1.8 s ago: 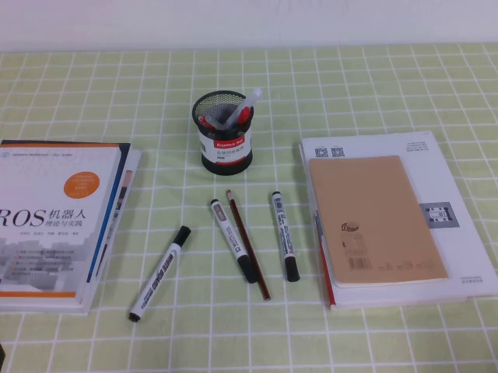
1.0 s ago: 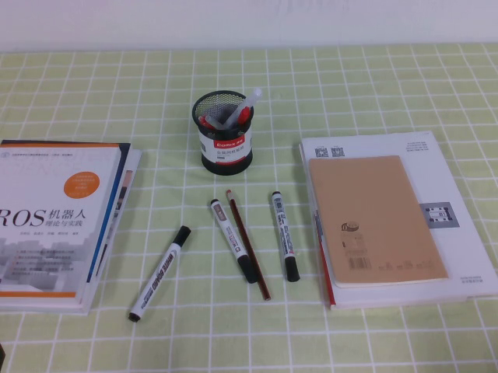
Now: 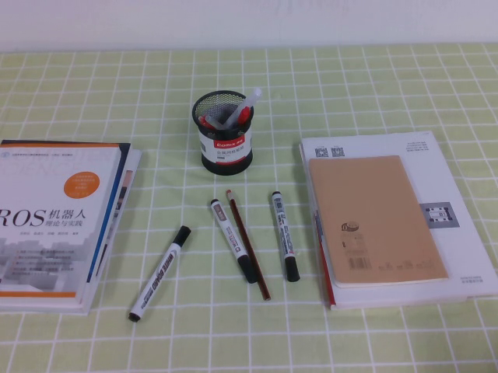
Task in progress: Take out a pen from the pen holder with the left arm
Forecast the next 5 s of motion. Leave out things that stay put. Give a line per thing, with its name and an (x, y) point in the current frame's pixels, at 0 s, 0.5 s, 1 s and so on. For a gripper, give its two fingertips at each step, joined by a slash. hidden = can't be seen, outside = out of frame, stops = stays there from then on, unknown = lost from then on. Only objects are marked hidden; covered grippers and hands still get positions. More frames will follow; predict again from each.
robot's left gripper: outside outside outside (132, 149)/(132, 149) (160, 116)/(160, 116) (181, 117)/(182, 117) (183, 118)/(191, 122) (187, 118)/(201, 126) (187, 114)/(201, 122) (204, 112)/(218, 119) (206, 114)/(210, 116)

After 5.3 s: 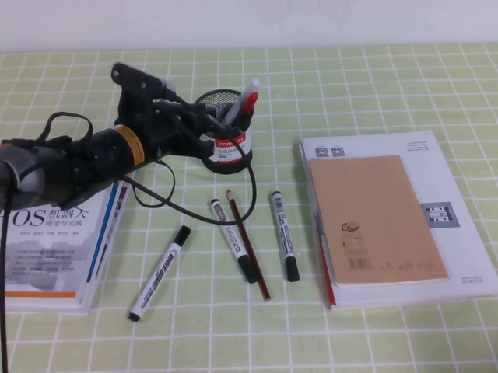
red retractable pen: (221, 131) (217, 113) (201, 90) (192, 133) (184, 176) (180, 224) (193, 292) (201, 333) stops
white marker with black cap: (160, 274) (160, 274) (160, 274) (160, 274) (160, 274) (155, 272) (135, 266) (122, 262) stops
robot's left gripper: (206, 111)/(210, 113) (204, 94)/(208, 96) (196, 78)/(200, 81) (191, 51)/(195, 54) (168, 165)/(172, 168) (170, 195)/(180, 199) (206, 191)/(209, 193) (212, 174)/(212, 174) (101, 103)/(101, 103) (24, 237)/(24, 237) outside

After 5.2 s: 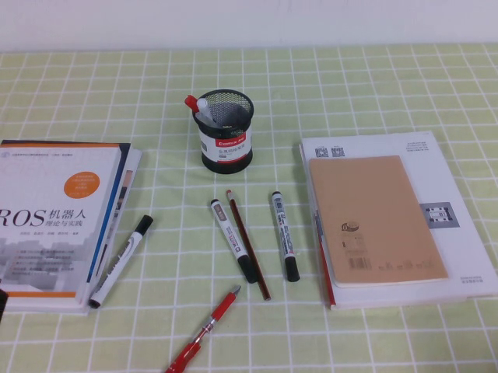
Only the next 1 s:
robot's left gripper: outside outside (15, 362)/(15, 362)

